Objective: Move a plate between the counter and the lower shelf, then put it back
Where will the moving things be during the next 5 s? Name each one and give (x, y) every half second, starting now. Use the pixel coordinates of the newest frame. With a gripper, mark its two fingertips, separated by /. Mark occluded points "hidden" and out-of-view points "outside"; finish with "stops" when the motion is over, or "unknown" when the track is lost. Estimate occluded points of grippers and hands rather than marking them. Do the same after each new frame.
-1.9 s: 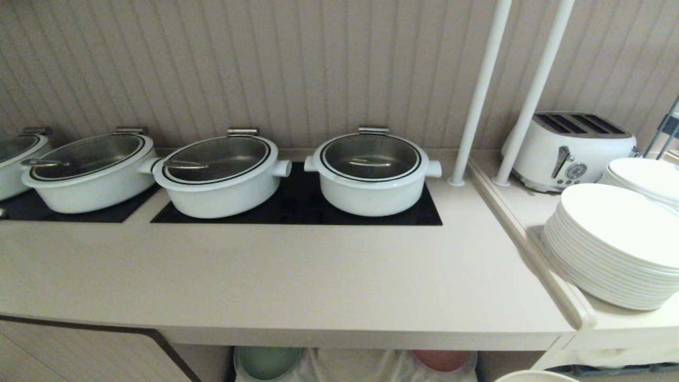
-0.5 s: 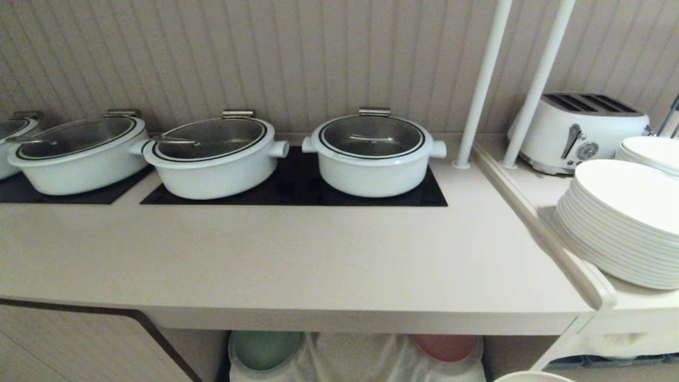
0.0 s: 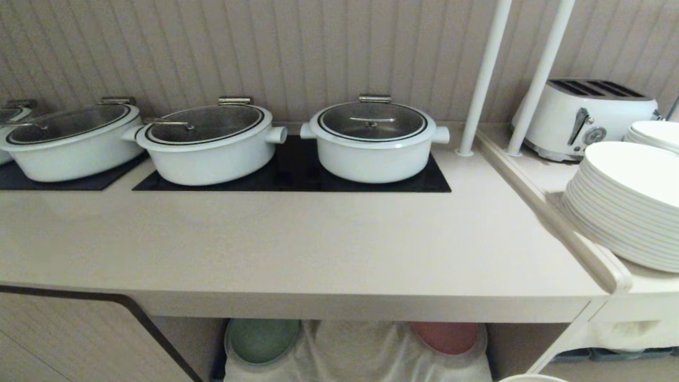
beige plate: (534, 381) (532, 381) hidden hidden hidden hidden (530, 381) (536, 380) (543, 378) (534, 370) (513, 356)

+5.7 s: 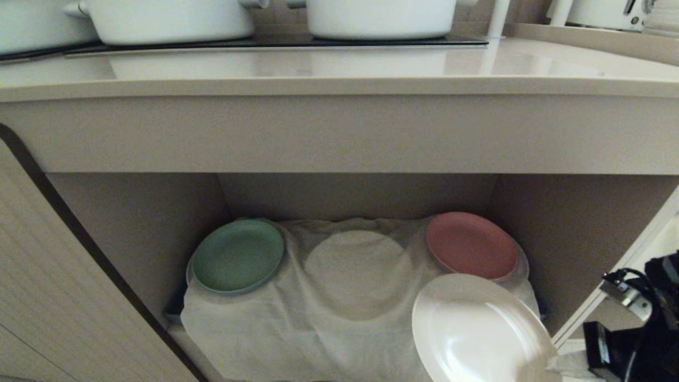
beige plate: (486, 338) (451, 327) (418, 316) (398, 302) (383, 280) (369, 271) (366, 268) (367, 268) (365, 265) (364, 267) (360, 271)
robot's right gripper: (551, 370)/(554, 372) (508, 350)/(510, 352) (472, 327)/(475, 329) (445, 308)/(447, 309) (429, 291)/(431, 292) (412, 281)/(414, 283) (410, 282)/(412, 284) (409, 282)/(411, 283) (406, 279)/(408, 280) (404, 282)/(406, 283) (393, 278)/(411, 289)

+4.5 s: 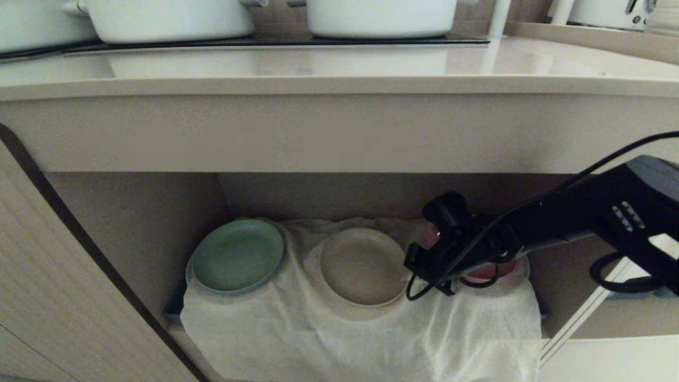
robot's right gripper: (405, 281)/(407, 283) (393, 278)/(410, 288) (387, 272)/(415, 290) (382, 264)/(414, 285) (376, 261)/(410, 286) (375, 259)/(411, 285) (375, 255)/(411, 282) (375, 254)/(412, 282) (379, 261)/(418, 289) (384, 267)/(424, 296) (387, 268)/(427, 298)

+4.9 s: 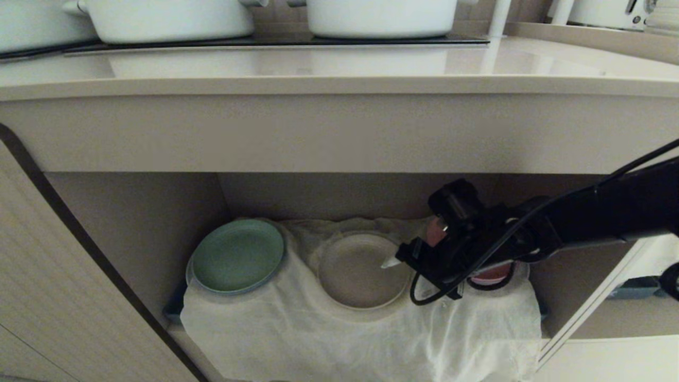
robot's right gripper: (386, 267)/(427, 297) (394, 280)/(437, 311) (400, 287)/(445, 319) (412, 303)/(459, 336) (432, 322)/(460, 341) (465, 356)/(467, 357) outside outside outside outside outside

